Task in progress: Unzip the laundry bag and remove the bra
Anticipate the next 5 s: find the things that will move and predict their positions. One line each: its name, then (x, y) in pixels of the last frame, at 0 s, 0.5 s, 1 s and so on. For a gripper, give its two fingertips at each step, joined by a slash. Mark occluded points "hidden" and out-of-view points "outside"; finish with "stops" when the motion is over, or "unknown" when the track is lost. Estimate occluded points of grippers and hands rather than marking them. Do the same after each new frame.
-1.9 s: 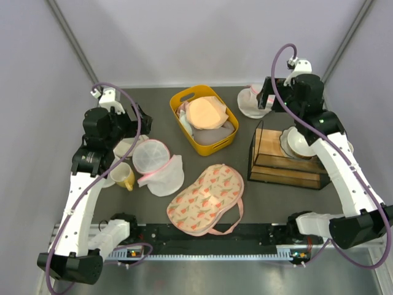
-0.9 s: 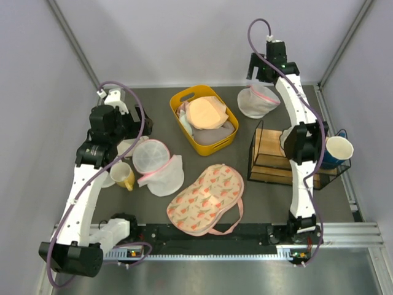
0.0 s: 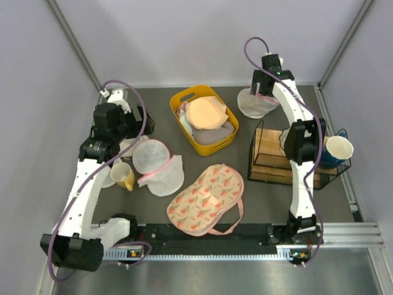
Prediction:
white mesh laundry bag with pink zipper: (257, 101) (257, 101) (257, 101) (257, 101) (257, 101) (257, 102) (257, 102) (257, 103) (256, 99) (224, 107) (192, 139)
robot's left gripper: (133, 126)/(154, 122) (134, 126)/(155, 122) (134, 126)/(155, 122) (134, 126)/(155, 122) (134, 126)/(155, 122) (134, 126)/(155, 123) (135, 126)/(155, 123) (135, 126)/(155, 123) (134, 125)/(154, 122) (132, 128)/(153, 123) (119, 126)/(140, 119)
robot's right gripper: (256, 94)/(275, 97) (255, 98)/(272, 102) (261, 99)/(268, 101) (254, 101)/(270, 103) (258, 97)/(275, 103) (253, 98)/(270, 106) (253, 102)/(264, 108) (259, 105)/(259, 105) (265, 79)/(265, 79) (235, 79)/(235, 79) (186, 123)/(186, 123)

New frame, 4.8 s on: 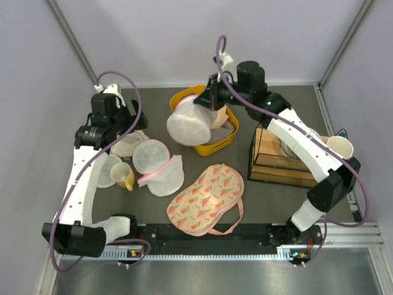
white mesh laundry bag with pink zipper: (191, 122) (195, 172) (210, 177) (210, 174) (204, 157) (197, 141) (193, 143) (184, 144) (172, 137) (160, 134) (152, 133)
robot's left gripper: (125, 127)/(146, 120) (128, 135)/(148, 129) (155, 158)/(171, 154) (155, 159)/(171, 154) (154, 147)/(171, 147) (155, 144)/(167, 146) (161, 141)/(165, 144) (171, 139)/(172, 142) (168, 134)/(168, 134) (159, 127)/(159, 127) (150, 125)/(150, 125)
robot's right gripper: (194, 101)/(194, 101) (195, 161)/(196, 160) (199, 157)/(213, 148) (206, 163)/(209, 162) (199, 134)/(199, 134) (197, 122)/(197, 122) (194, 126)/(194, 126) (190, 129)/(190, 129) (191, 126)/(201, 123) (189, 151)/(200, 144) (165, 163)/(173, 154)

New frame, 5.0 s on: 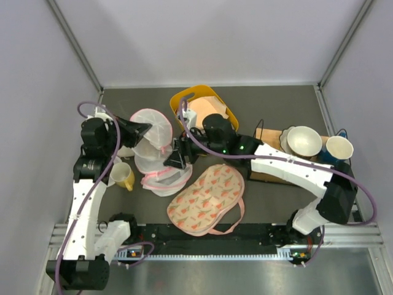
white mesh laundry bag with pink zipper: (152, 133) (152, 135) (152, 135) (152, 135) (152, 135) (152, 135) (152, 135) (152, 135) (149, 133) (145, 135) (144, 136)
robot's right gripper: (164, 163)/(172, 154) (157, 170)/(164, 163) (152, 164)/(160, 156) (154, 160)/(163, 153) (155, 157)/(163, 152) (159, 155)/(163, 151) (164, 151)/(164, 151) (179, 165)/(179, 165) (166, 161)/(171, 156) (160, 149)/(167, 144) (155, 160)/(161, 155)

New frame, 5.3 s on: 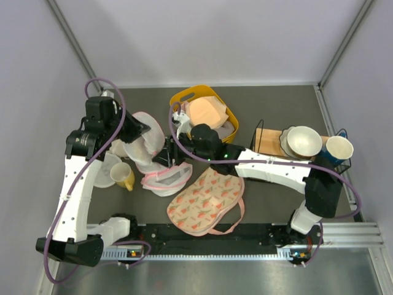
white mesh laundry bag with pink zipper: (144, 138) (143, 138) (143, 138) (148, 145) (158, 156) (161, 158) (161, 157) (158, 156) (162, 157) (163, 158) (166, 158)
robot's left gripper: (148, 128)/(148, 128) (149, 129)/(149, 129) (148, 129)/(148, 129) (148, 131)/(148, 131) (161, 143)/(169, 137) (155, 153)/(164, 143) (165, 153)/(165, 153) (161, 136)/(161, 136) (155, 137)/(168, 125) (159, 155)/(169, 143) (163, 143)/(163, 143)
robot's right gripper: (153, 159)/(159, 155) (153, 158)/(157, 155) (153, 157)/(153, 157) (164, 161)/(164, 161) (172, 169)/(172, 169) (167, 169)/(167, 169) (168, 167)/(168, 167) (182, 170)/(182, 170) (173, 162)/(173, 162) (173, 166)/(173, 166) (179, 167)/(179, 167)

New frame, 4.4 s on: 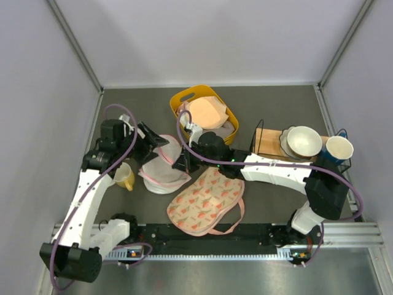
white mesh laundry bag with pink zipper: (162, 158) (165, 158) (166, 159) (166, 159) (164, 153) (166, 153) (169, 156) (168, 157) (163, 152) (167, 152) (173, 154)
robot's left gripper: (158, 154)/(167, 141) (165, 146)/(165, 146) (156, 133)/(160, 129) (166, 156)/(178, 146) (173, 144)/(173, 144) (168, 136)/(168, 136) (157, 140)/(171, 131) (164, 163)/(176, 152) (162, 136)/(162, 136) (156, 138)/(166, 128) (161, 158)/(172, 147)
robot's right gripper: (173, 166)/(173, 166) (176, 166)/(176, 166) (185, 169)/(185, 169) (181, 168)/(181, 168) (183, 169)/(183, 169) (184, 169)/(184, 169) (176, 166)/(176, 166) (175, 167)/(175, 167) (186, 169)/(186, 169) (188, 170)/(188, 170) (183, 169)/(183, 169)

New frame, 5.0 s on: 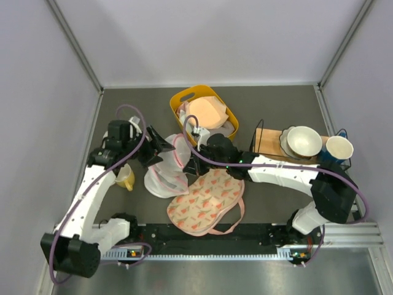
white mesh laundry bag with pink zipper: (173, 154) (173, 154) (166, 148) (176, 154) (177, 157) (176, 159) (176, 158) (176, 155) (177, 154) (177, 150) (171, 145)
orange bra: hidden hidden hidden hidden hidden hidden (174, 158) (174, 158) (174, 157) (173, 152) (166, 140)
robot's left gripper: (163, 159)/(174, 148) (178, 153)/(178, 153) (161, 129)/(161, 129) (170, 154)/(170, 154) (169, 159)/(169, 159) (170, 159)/(170, 159) (162, 153)/(172, 148) (165, 146)/(175, 141) (157, 148)/(169, 144) (164, 147)/(164, 147) (156, 112)/(156, 112)
robot's right gripper: (183, 170)/(183, 170) (184, 170)/(184, 170) (188, 163)/(188, 163) (186, 171)/(199, 164) (175, 158)/(192, 151) (180, 155)/(180, 155) (189, 157)/(189, 157) (193, 155)/(193, 155) (196, 151)/(196, 151) (199, 153)/(199, 153) (202, 156)/(211, 149)

